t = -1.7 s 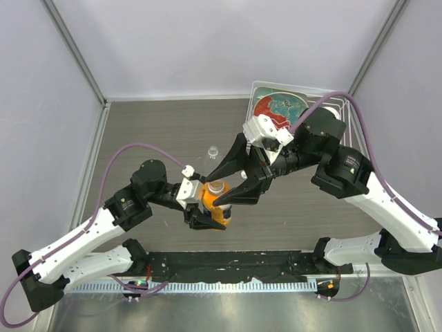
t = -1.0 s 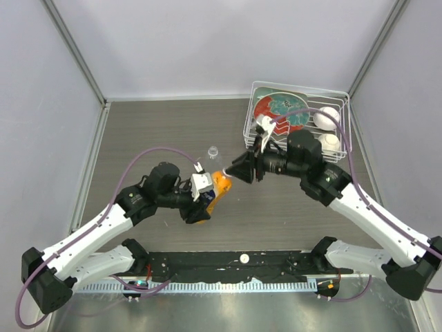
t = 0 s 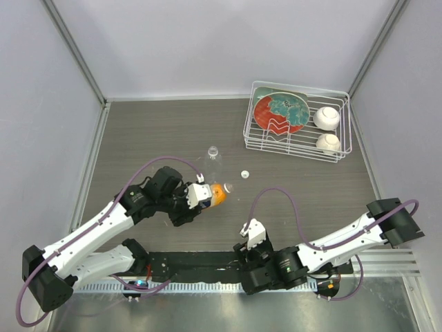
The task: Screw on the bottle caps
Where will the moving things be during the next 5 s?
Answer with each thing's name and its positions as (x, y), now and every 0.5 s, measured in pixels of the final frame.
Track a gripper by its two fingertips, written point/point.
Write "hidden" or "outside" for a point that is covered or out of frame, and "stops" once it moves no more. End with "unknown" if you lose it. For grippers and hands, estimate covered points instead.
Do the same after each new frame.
large white bottle cap: hidden hidden hidden hidden hidden hidden hidden (252, 185) (226, 180) (224, 195) (223, 196)
robot's left gripper: (189, 206)/(193, 219) (190, 204)/(194, 218) (192, 204)/(195, 217) (194, 204)/(197, 217) (194, 203)/(197, 217) (194, 203)/(197, 217) (194, 202)/(198, 216) (198, 203)/(199, 219) (202, 202)/(202, 218) (205, 198)/(205, 215) (206, 198)/(207, 214)
robot's right gripper: (238, 249)/(253, 240) (233, 255)/(247, 249) (236, 261)/(249, 256) (238, 257)/(251, 253) (237, 259)/(247, 255) (237, 260)/(246, 256) (235, 237)/(243, 234) (253, 182)/(260, 177) (222, 182)/(227, 173) (222, 200)/(226, 190) (220, 201)/(223, 191)

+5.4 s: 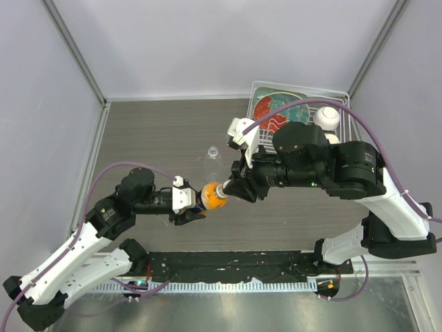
orange juice bottle: (208, 198) (209, 198) (210, 196) (205, 186) (202, 177) (201, 173) (199, 167) (193, 163) (198, 169) (203, 182) (203, 190)
large white bottle cap: (227, 187) (223, 189) (223, 185) (210, 173) hidden hidden (190, 141) (184, 142) (188, 146) (193, 157) (193, 164)
robot's left gripper: (205, 199)/(206, 215) (205, 200)/(206, 216) (206, 199)/(208, 214) (205, 189)/(209, 204) (206, 180)/(213, 193) (207, 173)/(214, 184) (207, 164)/(215, 177) (205, 159)/(213, 172) (210, 169)/(215, 183) (217, 187)/(218, 203) (219, 194)/(218, 210)
robot's right gripper: (225, 189)/(229, 179) (222, 191)/(226, 182) (220, 189)/(225, 180) (203, 177)/(208, 169) (193, 158)/(199, 150) (188, 155)/(200, 141) (185, 155)/(202, 134) (192, 183)/(202, 152) (214, 157)/(224, 124) (204, 169)/(195, 132) (196, 176)/(182, 147)

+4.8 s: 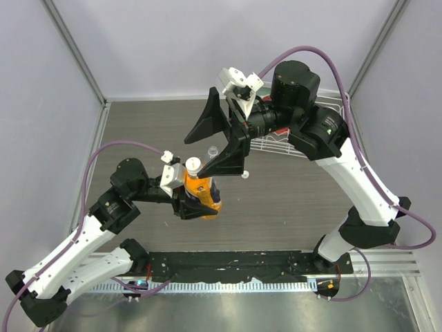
orange juice bottle: (203, 190) (204, 190) (203, 187) (204, 182) (199, 166) (193, 161) (189, 157) (197, 161) (202, 193) (203, 203) (205, 194)
large white bottle cap: (193, 164) (193, 163) (193, 161) (195, 156) (193, 138) hidden hidden (191, 139) (196, 166) (197, 175) (197, 167)
robot's left gripper: (219, 194)/(217, 210) (219, 194)/(218, 210) (219, 192)/(218, 208) (217, 189)/(218, 204) (206, 168)/(213, 181) (189, 156)/(200, 165) (186, 147)/(198, 156) (197, 150)/(207, 161) (218, 209)/(213, 224) (218, 213)/(211, 228) (219, 206)/(214, 222)
robot's right gripper: (198, 175)/(185, 143) (193, 176)/(180, 152) (190, 173)/(181, 159) (189, 170)/(184, 160) (186, 148)/(189, 138) (174, 127)/(185, 123) (158, 126)/(186, 116) (189, 136)/(211, 110) (197, 176)/(193, 144) (194, 188)/(185, 166) (193, 178)/(189, 168)

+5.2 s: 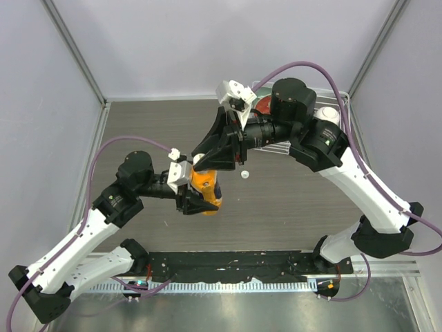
orange juice bottle: (207, 186) (198, 155) (195, 153) (195, 153) (204, 177) (203, 206) (203, 206) (204, 201) (202, 175) (200, 169) (202, 182)
large white bottle cap: (199, 160) hidden hidden hidden (198, 151) (199, 178) (198, 179) (199, 173) hidden hidden hidden
robot's left gripper: (219, 190)/(218, 206) (202, 156)/(211, 167) (189, 149)/(200, 156) (193, 149)/(204, 158) (216, 182)/(219, 196) (217, 216)/(209, 231) (217, 216)/(209, 231) (218, 211)/(212, 226) (214, 177)/(217, 191) (194, 156)/(204, 165) (201, 159)/(210, 170)
robot's right gripper: (193, 167)/(191, 157) (187, 127)/(193, 121) (174, 113)/(184, 110) (164, 125)/(187, 111) (202, 169)/(208, 140) (200, 188)/(197, 166) (193, 189)/(189, 172) (192, 182)/(190, 172) (193, 145)/(198, 137) (179, 127)/(188, 122) (176, 136)/(195, 122)

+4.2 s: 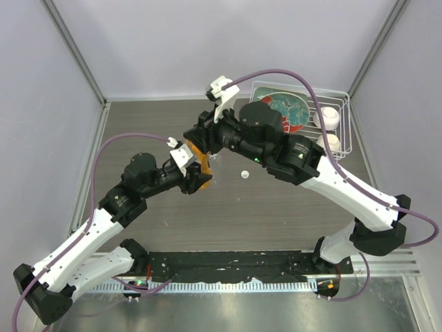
orange juice bottle: (199, 162) (201, 175) (203, 188) (204, 201) (205, 199) (205, 198) (200, 173) (197, 159) (198, 163) (193, 170) (170, 160)
large white bottle cap: hidden hidden hidden (200, 174) (199, 172) (198, 171) hidden hidden (191, 139) (181, 140) hidden
robot's left gripper: (205, 164)/(212, 175) (193, 156)/(203, 165) (214, 177)/(218, 191) (218, 208)/(213, 223) (218, 209)/(213, 224) (218, 207)/(214, 222) (210, 172)/(215, 184) (194, 158)/(203, 168) (204, 163)/(211, 175) (202, 168)/(212, 187) (143, 172)/(166, 196)
robot's right gripper: (187, 133)/(194, 127) (171, 131)/(186, 123) (206, 142)/(218, 123) (198, 186)/(199, 164) (193, 184)/(193, 168) (191, 180)/(191, 170) (193, 145)/(199, 138) (179, 132)/(192, 126) (184, 143)/(199, 133) (184, 145)/(193, 138) (160, 131)/(169, 125)

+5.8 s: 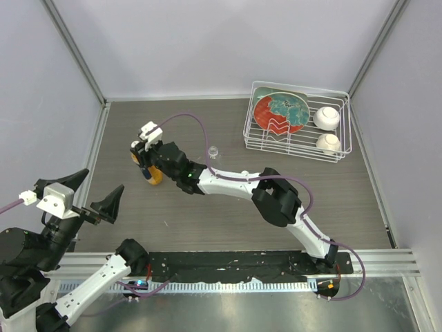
large white bottle cap: (135, 145) (140, 147) (142, 148) (143, 149) (144, 149) hidden (144, 149) stops
robot's left gripper: (92, 168)/(125, 183) (94, 167)/(127, 182) (94, 167)/(127, 182) (94, 167)/(127, 181) (116, 146)/(147, 164) (222, 134)/(238, 158) (245, 166)/(251, 176) (242, 164)/(245, 167) (242, 169)/(246, 174) (242, 171)/(245, 176) (248, 177)/(248, 177)
robot's right gripper: (132, 149)/(139, 144) (136, 151)/(143, 146) (136, 157)/(149, 148) (132, 158)/(149, 144) (157, 133)/(179, 119) (275, 135)/(293, 135) (313, 153)/(315, 154) (311, 157)/(316, 159) (311, 158)/(316, 160) (309, 159)/(314, 160) (304, 158)/(309, 159)

